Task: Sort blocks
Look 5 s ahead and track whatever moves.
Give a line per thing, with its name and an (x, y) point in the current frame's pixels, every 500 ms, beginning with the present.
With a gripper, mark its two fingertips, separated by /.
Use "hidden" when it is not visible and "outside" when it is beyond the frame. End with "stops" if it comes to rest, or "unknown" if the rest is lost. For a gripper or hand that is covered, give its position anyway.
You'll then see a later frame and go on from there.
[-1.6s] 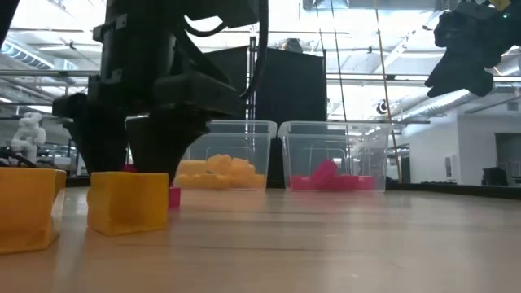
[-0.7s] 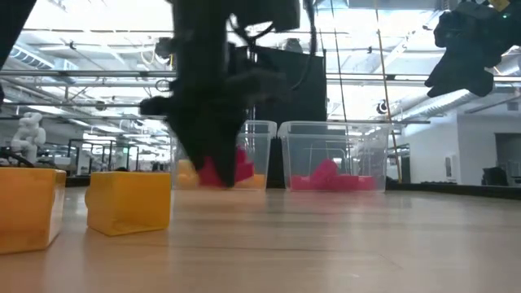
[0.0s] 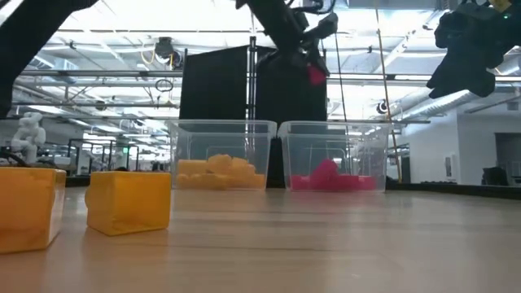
pink block: (313, 73) (308, 122) (303, 170) stops
orange block: (128, 203) (128, 203) (128, 203) (128, 203) (128, 203) (128, 203) (128, 203) (128, 203) (128, 203) (152, 198) (224, 129)
orange block: (23, 209) (23, 209) (23, 209) (23, 209) (23, 209) (23, 209) (23, 209) (20, 209) (11, 208) (7, 207) (7, 207)
robot's left gripper: (314, 79)/(320, 77) (309, 102)/(317, 99) (307, 84)/(322, 78) outside outside (178, 74)/(97, 50) (175, 101)/(109, 89) (195, 132)/(123, 122) (186, 182)/(109, 181) (159, 219)/(122, 224) (251, 148)/(247, 147)

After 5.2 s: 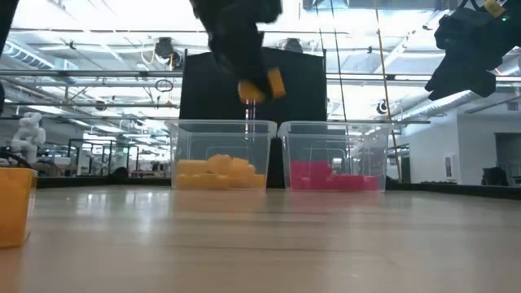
orange block: (261, 85) (233, 119) (205, 152) (196, 167) stops
orange block: (7, 207) (7, 207) (7, 207) (7, 207) (7, 207) (7, 207) (17, 196) (42, 168) (80, 138) (138, 103) (197, 68)
robot's left gripper: (265, 97)/(267, 95) (208, 72)/(213, 71) (207, 116)/(217, 115) (196, 78)/(203, 71) (102, 20)/outside outside outside outside outside (145, 110)/(153, 108) (210, 67)/(217, 67)

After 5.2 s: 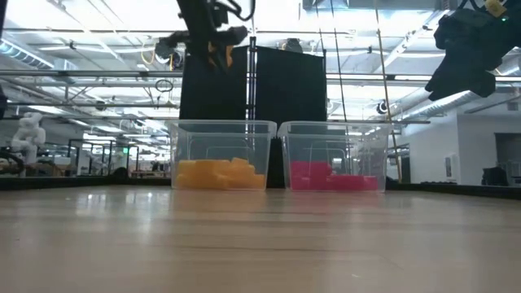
orange block: (220, 55) (218, 91) (216, 128) (214, 157) stops
robot's left gripper: (216, 73)/(223, 73) (222, 105)/(232, 105) (225, 92)/(244, 88) outside outside outside outside outside (113, 40)/outside (110, 57)/(77, 22) outside
robot's right gripper: (426, 91)/(429, 99) (426, 91)/(429, 99) (425, 91)/(428, 99) outside outside outside outside (458, 5)/(445, 23) (434, 28)/(420, 45) (421, 60)/(409, 74) (450, 47)/(430, 61)

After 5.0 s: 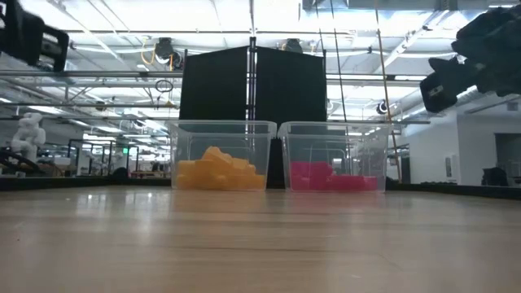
robot's left gripper: outside (78, 34)/(3, 6) (142, 77)/(124, 70) (144, 83)/(128, 71) stops
robot's right gripper: (450, 47)/(430, 61) (453, 46)/(432, 59) (444, 52)/(424, 63) (438, 46)/(422, 62) (424, 66)/(412, 76) stops

